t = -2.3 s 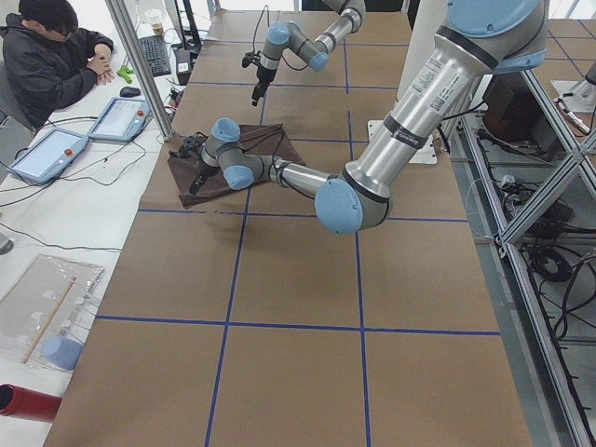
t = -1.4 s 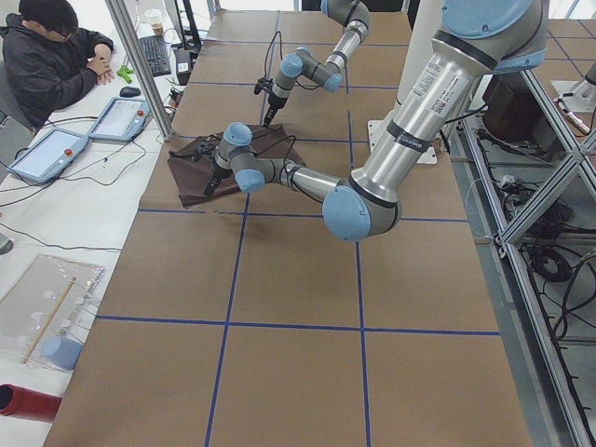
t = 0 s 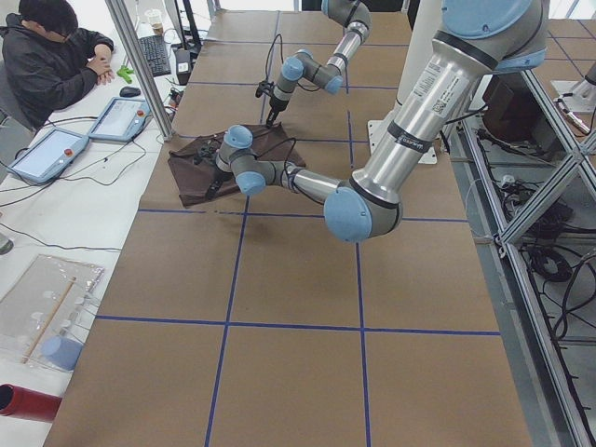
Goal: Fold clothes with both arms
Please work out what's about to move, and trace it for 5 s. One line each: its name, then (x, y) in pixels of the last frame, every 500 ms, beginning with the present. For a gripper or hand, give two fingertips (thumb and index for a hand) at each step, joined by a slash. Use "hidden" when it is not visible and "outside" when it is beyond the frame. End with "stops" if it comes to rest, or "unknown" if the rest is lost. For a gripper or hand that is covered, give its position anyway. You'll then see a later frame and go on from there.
dark brown shirt: (233, 161) (234, 160) (252, 154) (271, 148) (282, 144) (292, 141) stops
robot's left gripper: (209, 198)/(219, 182) (209, 197)/(219, 181) (212, 191)/(223, 174) (229, 184)/(238, 166) (231, 183)/(240, 165) stops
robot's right gripper: (267, 128)/(269, 126) (268, 127)/(269, 126) (288, 123)/(288, 122) (319, 117)/(319, 117) (333, 119)/(333, 119) (334, 120)/(334, 115) (342, 124)/(339, 112) (346, 125)/(341, 116) (341, 120)/(341, 120) (340, 116)/(340, 116) (342, 115)/(341, 113)

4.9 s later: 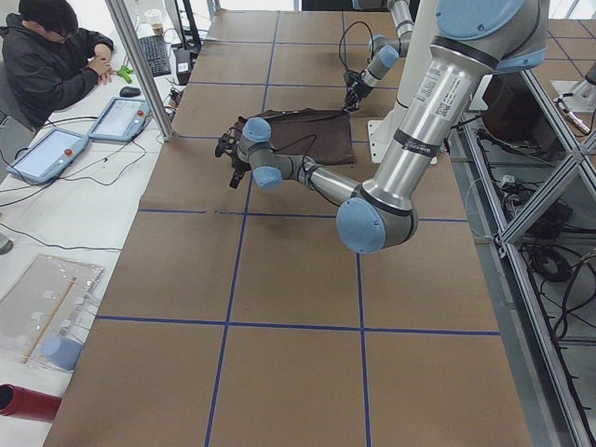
robot's left gripper: (233, 186)/(243, 168) (234, 186)/(244, 168) (236, 186)/(245, 168) (237, 187)/(246, 169) (238, 186)/(247, 168) (243, 183)/(251, 164) (276, 164)/(280, 144) (328, 153)/(325, 139) (346, 161)/(343, 151) (349, 164)/(346, 154) (352, 163)/(348, 154)
robot's right gripper: (341, 115)/(341, 114) (342, 117)/(340, 108) (331, 118)/(327, 105) (328, 120)/(325, 106) (324, 115)/(321, 100) (318, 108)/(316, 94) (317, 104)/(317, 95) (316, 97)/(319, 92) stops

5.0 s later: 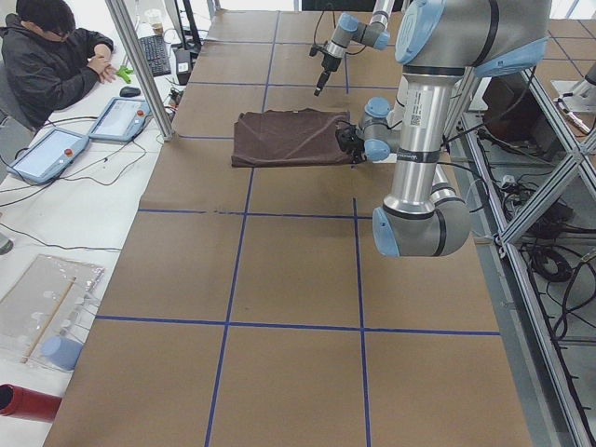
robot's right gripper: (315, 96)/(318, 92) (315, 96)/(318, 92) (315, 96)/(318, 92) (315, 96)/(318, 92) (313, 98)/(318, 93) (315, 106)/(323, 99) (327, 113)/(334, 104) (334, 120)/(340, 111) (336, 123)/(342, 114) (336, 124)/(342, 115) (337, 123)/(340, 119)

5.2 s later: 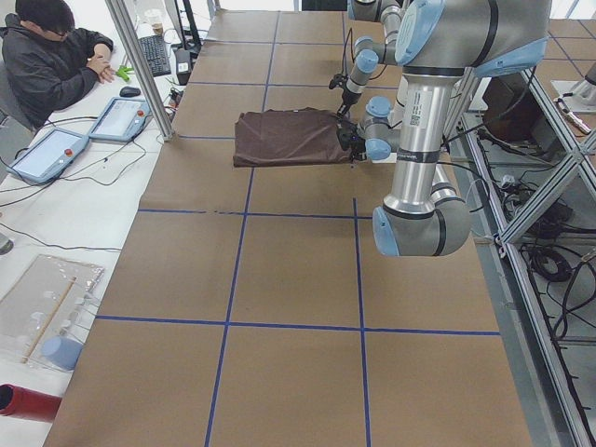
hand on the left: (107, 62)/(116, 73) (107, 62)/(116, 73) (107, 62)/(116, 72) (107, 62)/(116, 72) (107, 61)/(116, 72) (107, 61)/(116, 72) (107, 61)/(116, 72) (109, 61)/(119, 70) (113, 61)/(126, 67) (116, 62)/(129, 68) (119, 63)/(131, 70)
robot's left gripper: (351, 158)/(351, 158) (351, 157)/(351, 156) (359, 135)/(358, 134) (364, 123)/(364, 123) (325, 130)/(325, 130) (293, 142)/(293, 141) (279, 153)/(279, 152) (276, 160)/(276, 159) (274, 165)/(277, 150) stops
robot's right gripper: (338, 121)/(339, 121) (337, 121)/(337, 120) (338, 107)/(338, 107) (347, 89)/(348, 89) (324, 91)/(324, 91) (288, 109)/(288, 109) (277, 119)/(278, 119) (275, 121)/(276, 120) (274, 125)/(279, 117) (284, 134)/(288, 121) (267, 127)/(270, 112)

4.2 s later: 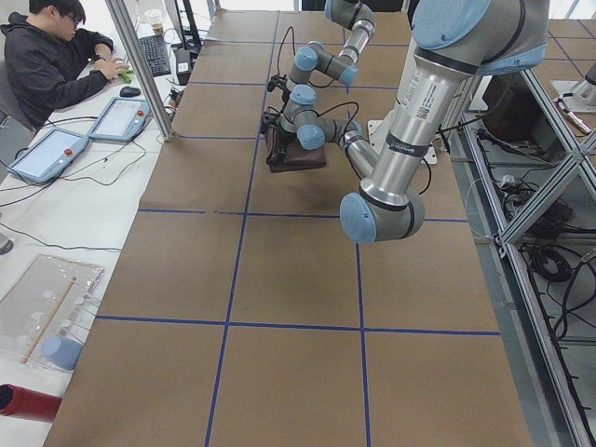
robot's left gripper: (275, 165)/(277, 148) (275, 164)/(277, 147) (275, 164)/(278, 147) (276, 163)/(279, 146) (284, 162)/(286, 146) (274, 167)/(275, 152) (248, 182)/(250, 167) (241, 170)/(242, 154) (252, 158)/(251, 147) (255, 156)/(253, 149) (258, 159)/(256, 153)
robot's right gripper: (279, 129)/(285, 118) (281, 133)/(284, 120) (255, 118)/(259, 104) (240, 103)/(246, 91) (240, 103)/(246, 91) (241, 102)/(246, 90) (241, 103)/(247, 91) stops

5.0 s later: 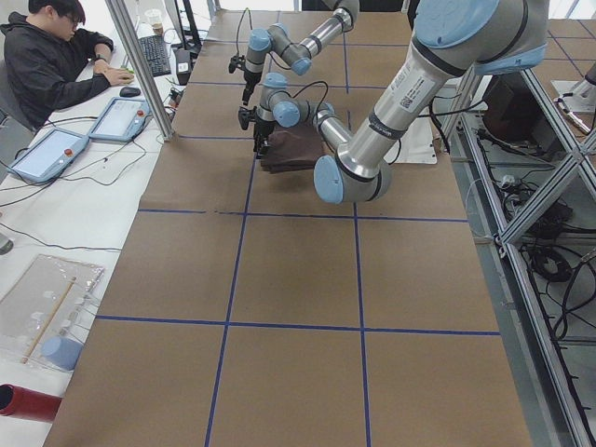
robot's left gripper: (258, 160)/(256, 153) (263, 159)/(260, 153) (265, 160)/(264, 156) (263, 165)/(263, 165) (257, 169)/(257, 168) (256, 156)/(257, 143) (267, 158)/(267, 144) (265, 168)/(265, 154) (253, 176)/(253, 162) (245, 176)/(247, 162) (258, 158)/(261, 141)
robot's right gripper: (245, 105)/(250, 93) (246, 106)/(251, 94) (246, 106)/(251, 94) (247, 106)/(252, 94) (248, 107)/(253, 95) (248, 106)/(253, 94) (249, 107)/(254, 94) (249, 107)/(254, 95) (249, 107)/(254, 95) (249, 107)/(254, 95) (256, 95)/(259, 84)

